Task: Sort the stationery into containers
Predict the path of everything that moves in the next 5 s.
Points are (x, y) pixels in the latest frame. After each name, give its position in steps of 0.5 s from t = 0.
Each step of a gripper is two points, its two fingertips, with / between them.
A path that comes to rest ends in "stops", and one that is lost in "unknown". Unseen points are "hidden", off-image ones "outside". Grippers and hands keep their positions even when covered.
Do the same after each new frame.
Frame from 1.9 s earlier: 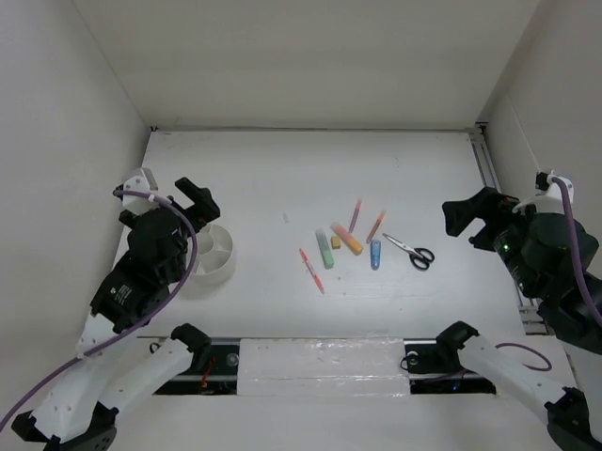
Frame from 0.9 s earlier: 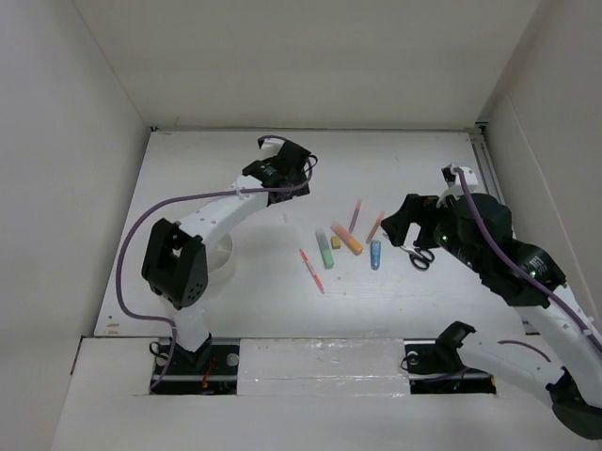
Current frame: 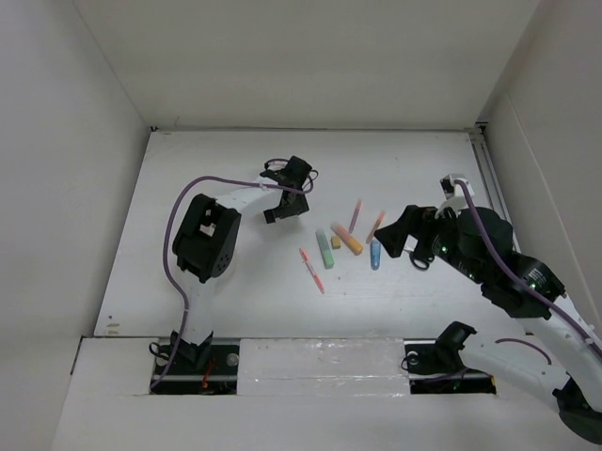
clear pen cap: (285, 218) (285, 218) (285, 218) (285, 222) hidden hidden hidden hidden hidden hidden (274, 196)
thin red pen: (311, 271) (311, 271) (311, 271) (311, 271) (311, 271) (311, 271) (311, 271) (311, 271) (309, 279) (298, 272) (287, 265)
robot's left gripper: (276, 219)/(296, 213) (280, 218)/(288, 215) (283, 216)/(285, 216) (285, 217)/(287, 216) (254, 173)/(255, 172) (214, 181)/(215, 180) (215, 182)/(217, 181) (214, 182)/(216, 181) (234, 179)/(235, 178) (276, 189)/(277, 188) (272, 186)/(273, 186)
robot's right gripper: (376, 231)/(406, 227) (377, 232)/(406, 229) (381, 233)/(410, 230) (363, 237)/(392, 233) (321, 273)/(341, 267) (301, 276)/(320, 268) (302, 274)/(319, 267) (308, 271)/(310, 270) (308, 278)/(308, 278) (296, 252)/(296, 252) (286, 261)/(286, 261)

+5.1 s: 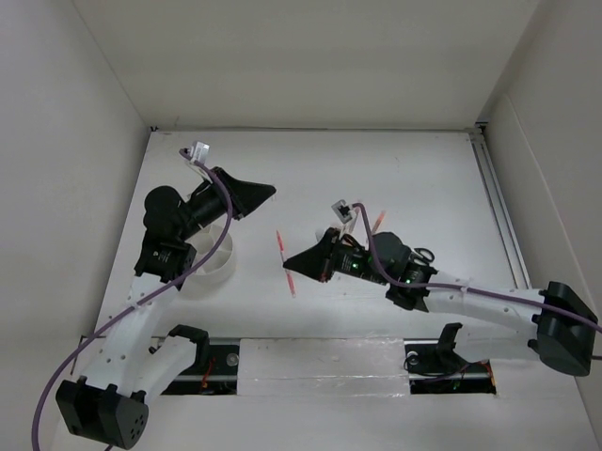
thin red pen: (286, 264) (286, 249) (281, 246) (279, 243) (280, 240) (280, 238) (279, 235) (278, 233) (276, 231) (278, 228) (278, 225)
robot's right gripper: (284, 261)/(284, 261) (284, 248)/(284, 248) (278, 246)/(278, 245) (278, 241)/(278, 241) (280, 238)/(280, 237) (276, 238)/(276, 238) (277, 235)/(277, 235) (278, 232)/(278, 232) (276, 229)/(276, 229) (276, 226)/(276, 226) (280, 223)/(280, 223)

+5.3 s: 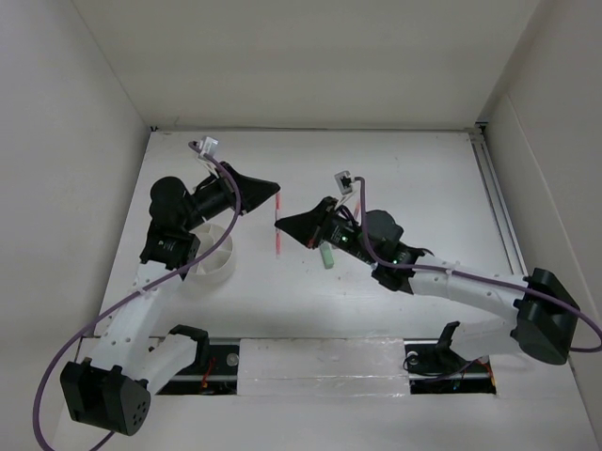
clear pen cap: (277, 194) (276, 187) (275, 185) (274, 181) (278, 169) (283, 161) (276, 170) (267, 181) (260, 175) hidden hidden
thin red pen: (277, 224) (278, 217) (276, 214) (277, 211) (276, 202) (281, 195) (277, 205) (272, 216) (267, 207) (218, 209) (186, 210)
robot's left gripper: (278, 185)/(279, 186) (276, 179)/(277, 179) (275, 175)/(275, 176) (275, 174)/(275, 175) (279, 186)/(283, 189) (275, 190)/(286, 198) (270, 188)/(283, 199) (278, 195)/(279, 196) (273, 187)/(274, 187) (197, 180)/(198, 178) (161, 211)/(162, 209)
robot's right gripper: (278, 219)/(278, 219) (277, 211)/(277, 211) (276, 207)/(276, 207) (277, 207)/(277, 207) (278, 196)/(278, 196) (279, 193)/(279, 193) (276, 205)/(276, 205) (270, 218)/(270, 218) (267, 221)/(279, 208) (312, 228)/(325, 215) (328, 246)/(340, 229)

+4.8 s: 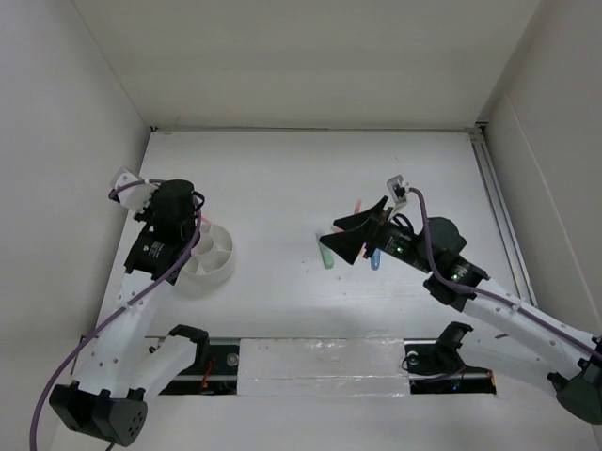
thin red pen: (186, 210) hidden hidden hidden hidden hidden hidden hidden hidden (199, 247) (199, 247)
robot's left gripper: (167, 197)/(168, 195) (161, 222)/(163, 220) (160, 221)/(161, 219) (163, 220)/(164, 218) (167, 226)/(168, 224) (172, 226)/(174, 223) (172, 229)/(182, 217) (170, 240)/(191, 210) (165, 231)/(184, 197) (198, 211)/(233, 197) (193, 208)/(227, 199)
robot's right gripper: (320, 238)/(333, 222) (331, 248)/(342, 230) (330, 252)/(341, 234) (327, 254)/(338, 237) (328, 253)/(339, 237) (327, 258)/(339, 242) (329, 259)/(341, 243) (321, 257)/(336, 245) (318, 232)/(346, 232) (348, 210)/(372, 218) (367, 213)/(386, 222)

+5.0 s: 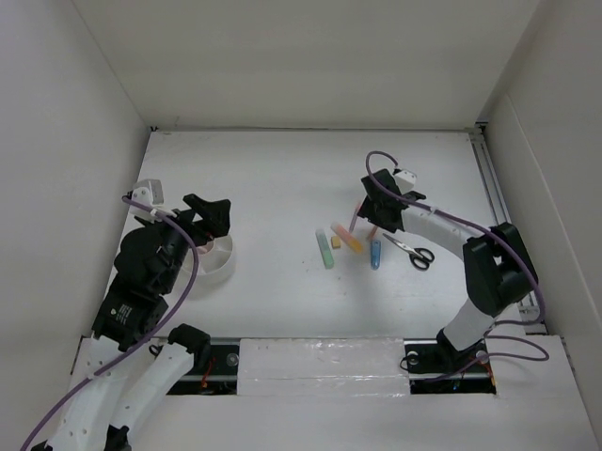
slim orange marker: (376, 226) (376, 226) (376, 226) (376, 226) (374, 220) (348, 207) (312, 207) (292, 220) (277, 228) (274, 226) (241, 216)
blue correction tape: (375, 255) (375, 255) (375, 255) (375, 255) (392, 269) (392, 269) (392, 269) hidden hidden hidden (392, 269)
robot's left gripper: (194, 208)/(228, 199) (197, 208)/(231, 201) (197, 208)/(231, 201) (193, 209)/(227, 200) (197, 210)/(232, 201) (265, 209)/(287, 217) (280, 212)/(293, 230) (282, 216)/(290, 229) (285, 222)/(289, 230) (286, 227)/(287, 228) (239, 192)/(241, 191)
robot's right gripper: (367, 214)/(386, 223) (371, 223)/(387, 230) (374, 216)/(387, 223) (378, 221)/(385, 224) (382, 221)/(382, 221) (340, 181)/(341, 181) (303, 202)/(303, 202) (279, 221)/(279, 221) (274, 220)/(273, 219) (271, 220)/(271, 219) (292, 226)/(291, 203)

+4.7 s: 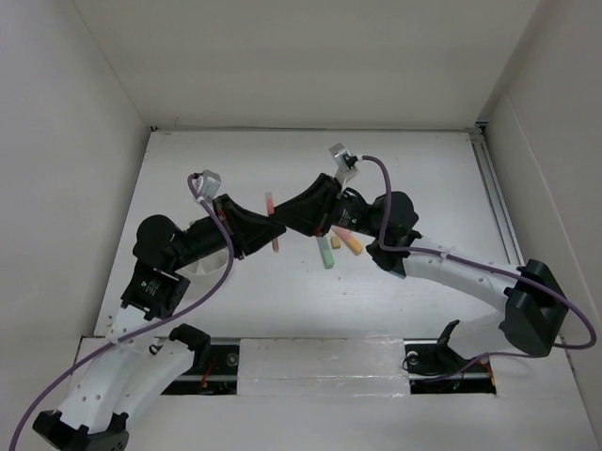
slim orange marker: (272, 222) (223, 213) (186, 210) (193, 223) hidden hidden hidden hidden (201, 244) stops
robot's left gripper: (283, 221)/(284, 222) (212, 194)/(214, 193) (183, 207)/(185, 205) (192, 217)/(194, 216) (192, 226)/(194, 225) (193, 228)/(195, 227) (190, 230)/(196, 226) (190, 220)/(221, 205) (201, 199)/(224, 187) (207, 194)/(233, 186) (202, 197)/(233, 189)
robot's right gripper: (270, 219)/(269, 214) (306, 234)/(306, 210) (318, 254)/(318, 229) (323, 262)/(322, 236) (326, 266)/(326, 240) (327, 270)/(327, 244) (328, 268)/(329, 243) (322, 226)/(342, 221) (349, 201)/(374, 216) (354, 197)/(376, 209) (356, 209)/(369, 214)

